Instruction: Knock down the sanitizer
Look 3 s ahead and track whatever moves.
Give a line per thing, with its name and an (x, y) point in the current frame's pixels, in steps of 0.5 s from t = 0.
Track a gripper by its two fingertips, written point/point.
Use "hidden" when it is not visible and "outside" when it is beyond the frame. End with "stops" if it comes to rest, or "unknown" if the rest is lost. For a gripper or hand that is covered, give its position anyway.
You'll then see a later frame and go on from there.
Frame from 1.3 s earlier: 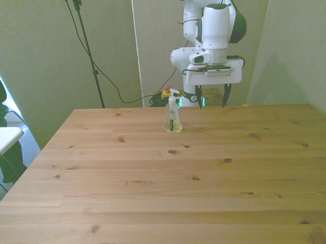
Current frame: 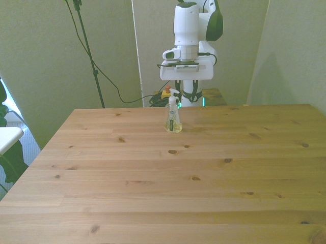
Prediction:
clear sanitizer pump bottle: (173, 116) (172, 128) (170, 140) (170, 146) stops
robot gripper: (180, 103)/(192, 103) (175, 110)/(182, 110) (169, 117)/(172, 117) (163, 125)/(165, 125) (160, 131)/(161, 131) (166, 123)/(175, 123) (172, 115)/(190, 116)

